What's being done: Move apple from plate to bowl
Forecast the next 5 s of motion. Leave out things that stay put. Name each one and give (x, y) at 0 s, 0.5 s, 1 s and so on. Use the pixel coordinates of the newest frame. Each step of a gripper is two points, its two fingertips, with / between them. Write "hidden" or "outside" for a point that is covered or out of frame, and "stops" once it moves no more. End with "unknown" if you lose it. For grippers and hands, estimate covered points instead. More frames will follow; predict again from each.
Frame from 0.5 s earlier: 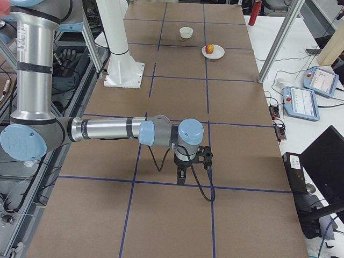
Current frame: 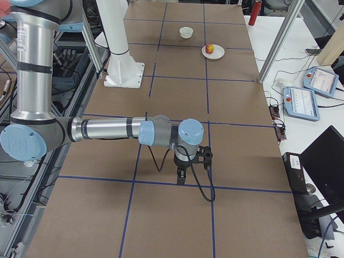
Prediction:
red-yellow apple: (210, 49) (210, 49) (210, 49) (210, 49) (210, 49) (210, 49) (210, 49) (210, 49) (211, 46) (210, 39) (200, 29)
right gripper: outside outside outside (205, 23)/(206, 19) (208, 33)/(208, 29) (210, 43)/(210, 39) (212, 50)/(212, 46) (211, 51)/(211, 47) (211, 49)/(211, 45) (210, 41)/(210, 37) (200, 31)/(200, 27)

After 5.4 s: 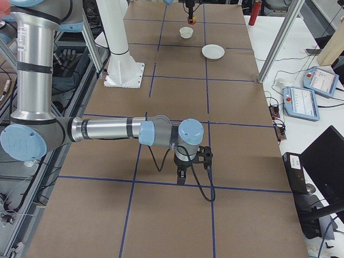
red-yellow apple: (192, 20) (190, 23) (188, 27) (187, 30) stops
right gripper: (191, 22)/(191, 19) (189, 26)/(189, 22) (187, 29)/(187, 26) (185, 31)/(186, 28) (185, 30)/(185, 26) outside outside outside outside outside outside

